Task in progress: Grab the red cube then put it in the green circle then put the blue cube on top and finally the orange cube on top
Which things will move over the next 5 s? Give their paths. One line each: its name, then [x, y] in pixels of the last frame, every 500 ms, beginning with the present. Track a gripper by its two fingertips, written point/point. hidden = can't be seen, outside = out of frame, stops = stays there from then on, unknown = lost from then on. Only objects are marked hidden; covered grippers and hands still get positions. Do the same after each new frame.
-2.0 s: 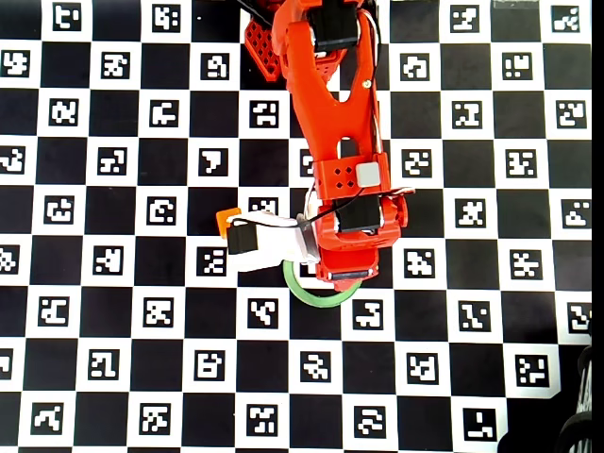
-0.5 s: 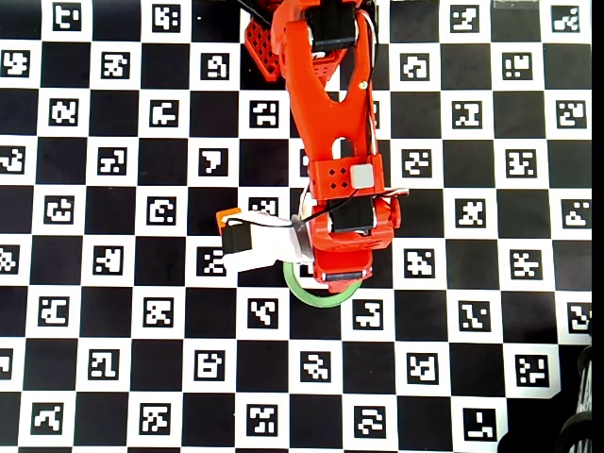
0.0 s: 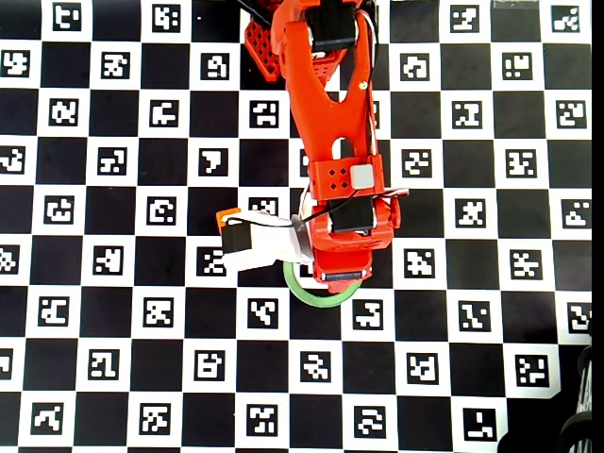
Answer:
red robot gripper: [333, 278]/[331, 249] [335, 295]/[331, 248] [337, 320]/[331, 248] [336, 308]/[330, 240] [340, 294]/[333, 225] [317, 277]/[313, 204] [267, 271]/[269, 197] [236, 273]/[240, 200] [232, 276]/[237, 203] [230, 277]/[234, 207] [235, 277]/[233, 208]

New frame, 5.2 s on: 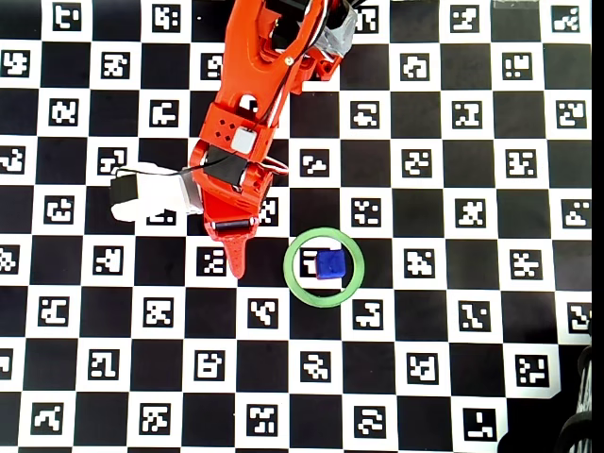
red robot gripper: [239, 277]/[233, 208] [242, 274]/[231, 209] [238, 247]/[231, 209] [243, 232]/[238, 204] [251, 233]/[246, 204] [254, 246]/[250, 214] [275, 262]/[272, 226] [318, 275]/[317, 241] [343, 274]/[342, 240] [341, 274]/[340, 242] [339, 275]/[338, 244]

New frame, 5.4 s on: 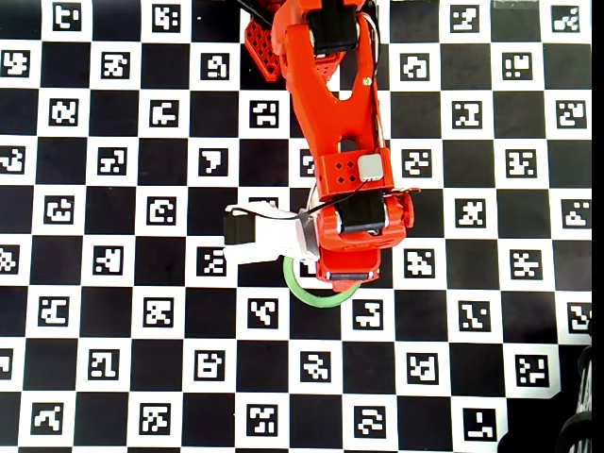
red robot gripper: [338, 276]/[336, 245] [338, 276]/[335, 245] [339, 283]/[335, 244] [342, 310]/[335, 242] [344, 304]/[337, 233] [347, 298]/[339, 224] [319, 226]/[311, 170] [303, 157]/[293, 137] [290, 151]/[280, 146] [295, 157]/[285, 155] [303, 161]/[293, 160]

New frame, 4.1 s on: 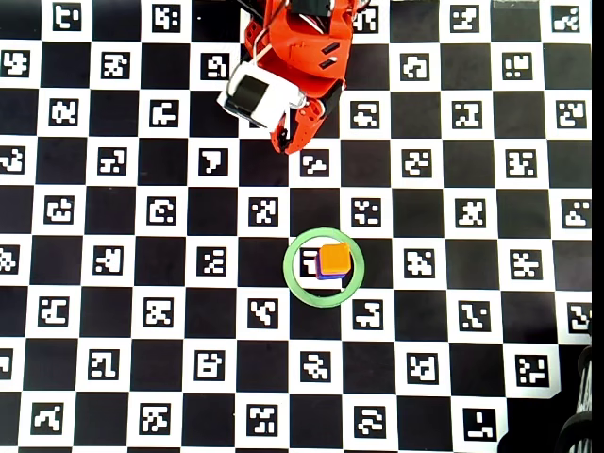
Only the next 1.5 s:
red robot gripper: [287, 153]/[277, 150] [297, 158]/[287, 156] [304, 162]/[294, 160] [308, 163]/[298, 162]

